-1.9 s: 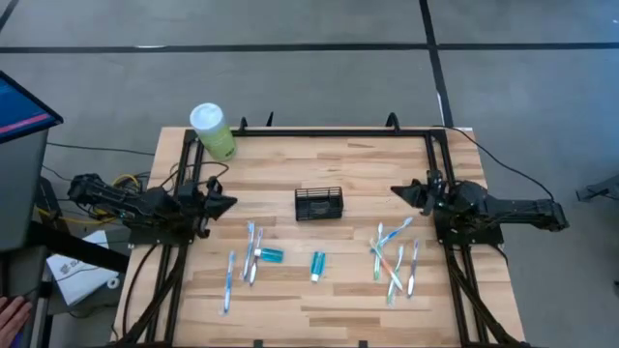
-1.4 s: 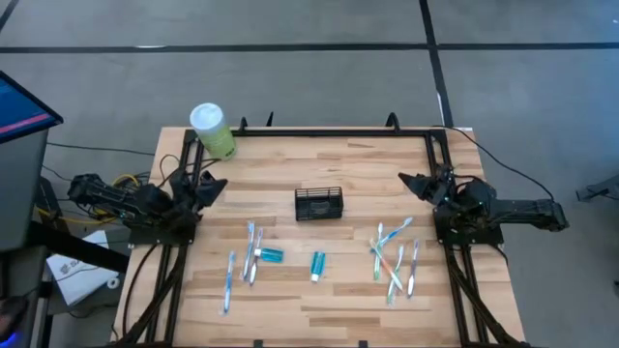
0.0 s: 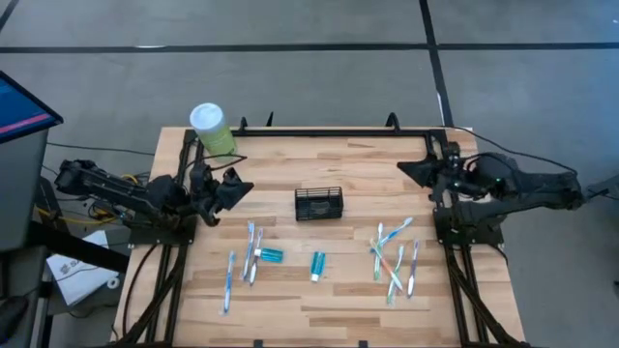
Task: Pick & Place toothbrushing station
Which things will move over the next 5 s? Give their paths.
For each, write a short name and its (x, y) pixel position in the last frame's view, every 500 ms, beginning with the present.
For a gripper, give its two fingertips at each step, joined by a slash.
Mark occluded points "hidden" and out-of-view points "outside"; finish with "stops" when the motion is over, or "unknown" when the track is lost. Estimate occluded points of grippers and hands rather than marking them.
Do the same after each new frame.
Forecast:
robot's left gripper: (253, 185)/(253, 186) (277, 220)/(277, 220) (293, 229)/(293, 229) (298, 216)/(298, 216) (297, 211)/(297, 211) (296, 208)/(296, 208) (295, 211)/(295, 211) (283, 228)/(283, 228) (266, 254)/(266, 254) (251, 254)/(251, 255) (253, 244)/(254, 256)
robot's right gripper: (395, 165)/(395, 165) (386, 174)/(386, 174) (369, 187)/(369, 187) (360, 198)/(360, 198) (360, 198)/(360, 198) (360, 198)/(360, 198) (360, 198)/(360, 198) (348, 219)/(348, 219) (329, 229)/(329, 229) (329, 224)/(329, 224) (329, 223)/(329, 223)

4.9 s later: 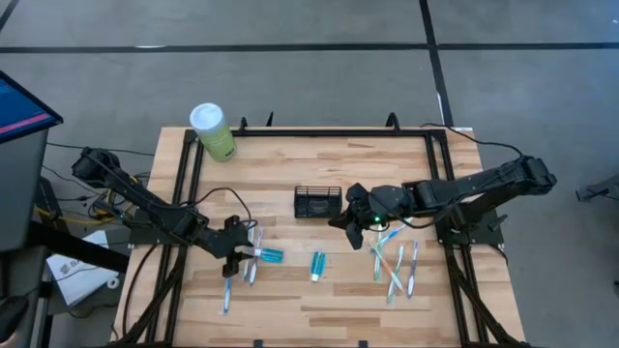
teal toothpaste tube: (269, 255) (269, 255) (269, 255) (269, 255) (269, 255) (270, 256) (274, 256) (286, 253) (289, 249) (286, 250) (283, 251)
robot's left gripper: (253, 246)/(253, 257) (255, 246)/(255, 259) (265, 248)/(263, 260) (272, 249)/(270, 264) (267, 248)/(266, 262) (266, 252)/(265, 262) (269, 252)/(268, 262) (285, 248)/(284, 257) (286, 246)/(286, 253) (280, 245)/(280, 251) (280, 249)/(280, 255)
robot's right gripper: (329, 223)/(329, 223) (326, 226)/(326, 226) (325, 226)/(325, 226) (325, 227)/(325, 227) (325, 227)/(325, 227) (325, 227)/(325, 227) (324, 230)/(326, 225) (324, 236)/(328, 221) (317, 253)/(321, 236) (309, 257)/(313, 240) (311, 255)/(316, 238)

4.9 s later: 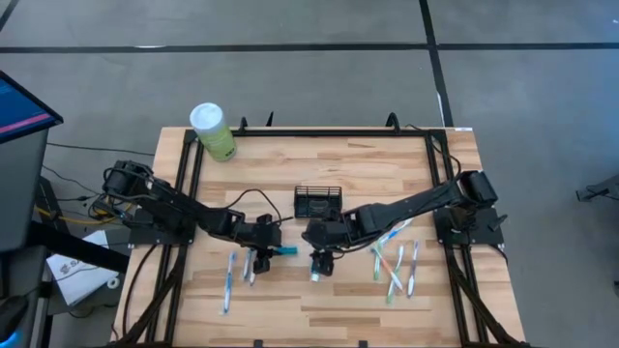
robot's left gripper: (280, 249)/(280, 255) (279, 252)/(278, 258) (277, 253)/(276, 261) (277, 251)/(276, 262) (277, 252)/(276, 259) (281, 250)/(281, 257) (285, 248)/(284, 255) (295, 243)/(294, 250) stops
robot's right gripper: (311, 255)/(316, 238) (311, 253)/(316, 236) (311, 250)/(316, 234) (311, 249)/(316, 233) (311, 249)/(316, 233) (300, 247)/(305, 231) (301, 253)/(302, 234) (299, 249)/(302, 231) (295, 254)/(298, 237) (299, 253)/(301, 241) (300, 250)/(301, 244)

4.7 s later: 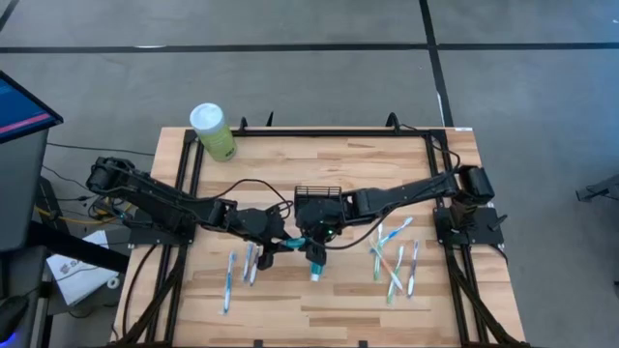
teal toothpaste tube: (292, 244) (292, 245) (292, 245) (292, 244) (292, 244) (295, 247) (298, 247) (300, 241) (296, 221) (295, 210) (296, 206)
robot's left gripper: (294, 241)/(294, 248) (295, 242)/(294, 249) (295, 241)/(295, 248) (297, 240)/(296, 247) (297, 241)/(296, 248) (297, 242)/(296, 250) (294, 235)/(294, 244) (276, 217)/(276, 221) (272, 203)/(271, 204) (276, 206)/(274, 207) (280, 200)/(278, 202)
robot's right gripper: (299, 250)/(301, 241) (300, 251)/(301, 245) (299, 256)/(300, 244) (299, 253)/(301, 244) (300, 252)/(301, 247) (305, 253)/(305, 248) (306, 255)/(307, 251) (303, 239)/(303, 234) (299, 222)/(300, 218) (299, 214)/(300, 210) (299, 211)/(300, 208)

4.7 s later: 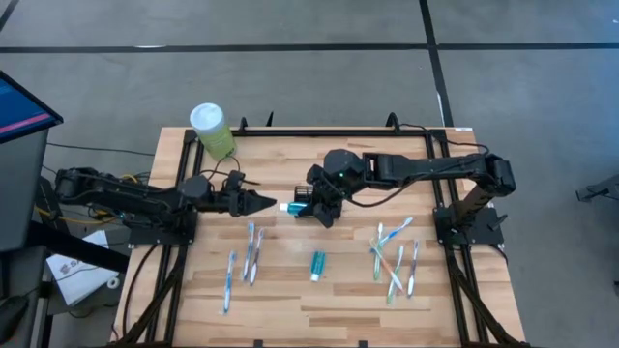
teal toothpaste tube: (295, 208) (296, 205) (296, 205) (296, 204) (296, 203) (296, 203) (296, 203) (297, 203) (298, 205) (302, 205) (310, 199)
robot's left gripper: (277, 202)/(274, 203) (287, 201)/(284, 203) (288, 201)/(286, 204) (288, 201)/(286, 204) (288, 202)/(286, 204) (287, 202)/(286, 203) (287, 201)/(286, 203) (287, 202)/(287, 203) (287, 204)/(287, 205) (290, 205)/(291, 207) (299, 196)/(302, 198)
robot's right gripper: (299, 213)/(300, 209) (299, 211)/(300, 207) (299, 211)/(300, 207) (299, 208)/(300, 204) (299, 208)/(300, 204) (299, 208)/(300, 204) (298, 210)/(300, 201) (299, 214)/(301, 202) (302, 208)/(305, 197) (318, 198)/(322, 188) (334, 195)/(342, 183)

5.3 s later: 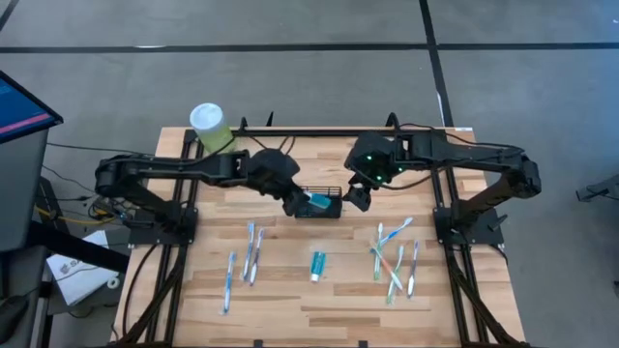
robot's left gripper: (306, 193)/(309, 197) (307, 184)/(311, 188) (309, 182)/(312, 187) (308, 182)/(311, 187) (308, 178)/(310, 183) (312, 187)/(315, 192) (308, 190)/(310, 195) (309, 188)/(311, 193) (312, 189)/(313, 195) (310, 190)/(311, 196) (307, 192)/(308, 197)
robot's right gripper: (343, 199)/(349, 184) (345, 185)/(352, 170) (358, 178)/(361, 163) (358, 182)/(360, 167) (358, 177)/(361, 161) (358, 175)/(361, 159) (358, 176)/(362, 160) stops

